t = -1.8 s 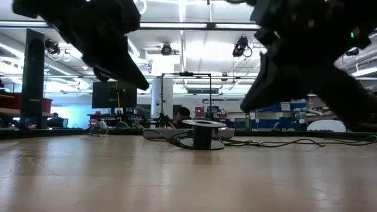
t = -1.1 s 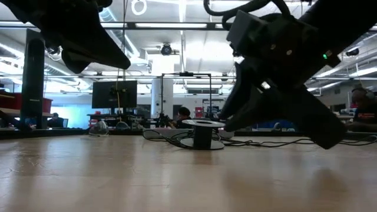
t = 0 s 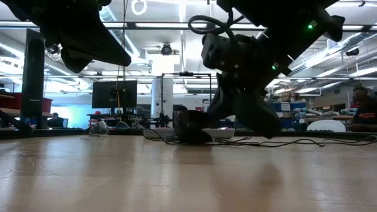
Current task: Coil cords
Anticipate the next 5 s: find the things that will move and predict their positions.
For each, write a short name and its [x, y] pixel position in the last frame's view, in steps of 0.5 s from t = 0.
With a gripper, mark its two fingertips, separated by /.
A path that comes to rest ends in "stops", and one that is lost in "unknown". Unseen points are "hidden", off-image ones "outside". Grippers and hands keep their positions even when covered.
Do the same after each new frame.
black cable spool: [192, 127] [197, 54] [199, 37] [199, 37] [194, 35] [190, 34] [188, 37] [189, 35] [190, 35] [191, 34] [190, 42]
thin black cord: [230, 140] [226, 137] [224, 135] stops
robot's left gripper: [128, 61]/[128, 61] [142, 61]/[142, 61] [157, 58]/[157, 58] [169, 47]/[169, 47] [171, 49]/[171, 49] [153, 71]/[154, 68] [163, 45]/[163, 39] [173, 42]/[173, 36] [178, 43]/[179, 37] [179, 36]/[179, 36] [181, 36]/[181, 35]
robot's right gripper: [208, 120]/[207, 119] [210, 46]/[210, 46] [208, 37]/[208, 37] [209, 36]/[209, 36] [207, 35]/[207, 35] [204, 46]/[204, 46] [201, 43]/[201, 43] [202, 42]/[202, 42] [202, 42]/[202, 42] [202, 42]/[202, 42] [201, 37]/[199, 43]

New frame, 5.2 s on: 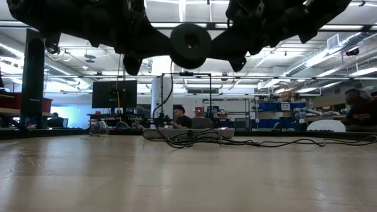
black cable spool: [190, 46] [176, 60] [168, 58] [169, 55] [166, 59] [159, 41] [152, 23] [147, 9] [149, 12] [152, 46] [152, 74]
robot's left gripper: [178, 49]/[178, 49] [165, 59]/[165, 59] [158, 55]/[158, 55] [160, 50]/[160, 50] [151, 63]/[151, 63] [146, 52]/[146, 52] [142, 24]/[142, 24] [139, 13]/[139, 13] [141, 18]/[141, 18] [145, 47]/[145, 47] [142, 73]/[142, 73]
robot's right gripper: [207, 48]/[205, 55] [231, 46]/[229, 52] [229, 74]/[228, 78] [227, 80]/[226, 83] [231, 78]/[232, 80] [251, 92]/[251, 92] [200, 93]/[201, 93] [177, 95]/[180, 97] [150, 107]/[156, 107] [172, 131]/[172, 131] [190, 91]/[191, 91]

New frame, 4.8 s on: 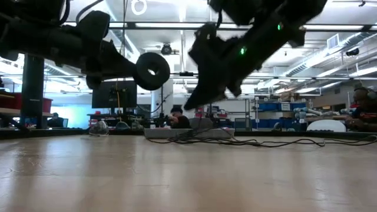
black cable spool: [151, 71] [152, 77] [172, 75] [187, 51] [183, 51] [163, 50] [156, 39] [156, 30] stops
robot's left gripper: [141, 72]/[141, 72] [142, 78]/[142, 78] [163, 73]/[163, 73] [179, 51]/[179, 51] [172, 52]/[172, 52] [153, 53]/[153, 53] [144, 43]/[144, 43] [147, 34]/[147, 34] stops
robot's right gripper: [186, 107]/[186, 108] [178, 69]/[179, 69] [171, 58]/[171, 58] [177, 70]/[177, 70] [201, 103]/[201, 103] [256, 137]/[256, 138] [249, 87]/[249, 88] [180, 99]/[184, 101] [158, 90]/[164, 93] [161, 97]/[166, 102] [158, 90]/[163, 95]

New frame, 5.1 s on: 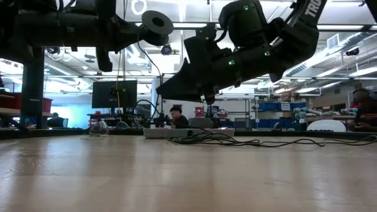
black cable spool: [156, 28] [158, 34] [159, 43] [158, 43] [158, 35] [160, 44] [162, 59] [169, 69] [176, 61] [164, 52] [157, 45]
thin black cord: [220, 130] [222, 130] [226, 127] [228, 126] [227, 126] [227, 127] [227, 129] [222, 129] [222, 131] stops
robot's left gripper: [147, 33]/[147, 33] [148, 36]/[148, 36] [149, 47]/[149, 47] [148, 51]/[148, 51] [148, 37]/[148, 37] [151, 33]/[151, 33] [152, 62]/[152, 62] [159, 69]/[159, 69] [167, 60]/[167, 60] [158, 51]/[158, 51] [148, 47]/[148, 47]
robot's right gripper: [158, 90]/[163, 95] [168, 97]/[168, 97] [192, 60]/[192, 60] [192, 60]/[192, 60] [202, 73]/[202, 73] [189, 90]/[189, 90] [197, 66]/[197, 66] [183, 53]/[183, 53] [164, 68]/[164, 68] [192, 105]/[193, 105] [193, 99]/[193, 100]

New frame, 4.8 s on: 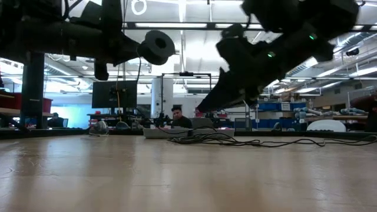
black cable spool: [157, 47] [158, 43] [158, 39] [158, 39] [158, 39] [159, 41] [161, 49] [164, 61] [166, 68] stops
thin black cord: [220, 132] [219, 132] [219, 131] [219, 131] [219, 131] [220, 131] [223, 132] [226, 129] [230, 128] [233, 129] [233, 128]
robot's left gripper: [148, 50]/[148, 50] [148, 45]/[148, 45] [148, 43]/[148, 43] [149, 45]/[149, 45] [149, 45]/[149, 45] [149, 40]/[149, 40] [150, 53]/[150, 53] [154, 67]/[154, 67] [156, 69]/[156, 69] stops
robot's right gripper: [199, 108]/[200, 108] [158, 104]/[160, 104] [139, 112]/[143, 110] [135, 100]/[140, 100] [138, 113]/[142, 112] [148, 128]/[148, 128] [188, 115]/[188, 115] [197, 78]/[197, 78] [190, 60]/[190, 60] [220, 82]/[220, 82] [212, 74]/[212, 74]

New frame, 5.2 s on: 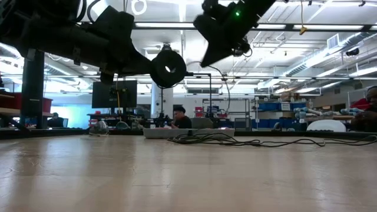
black cable spool: [168, 69] [166, 74] [164, 79] [166, 75] [169, 59] [172, 48] [173, 50] [170, 67] [166, 82] [169, 73] [170, 65]
robot's left gripper: [157, 69]/[157, 69] [156, 72]/[156, 72] [155, 79]/[155, 79] [156, 75]/[156, 75] [159, 60]/[159, 60] [161, 52]/[161, 52] [163, 50]/[163, 50] [159, 75]/[159, 75] [156, 81]/[156, 81] [159, 74]/[159, 74] [161, 65]/[161, 65]
robot's right gripper: [202, 65]/[202, 65] [188, 48]/[188, 48] [181, 39]/[181, 39] [198, 59]/[198, 59] [210, 73]/[210, 73] [215, 80]/[215, 80] [230, 91]/[230, 91] [218, 69]/[218, 69] [185, 48]/[185, 48] [163, 78]/[163, 78] [189, 108]/[190, 108]

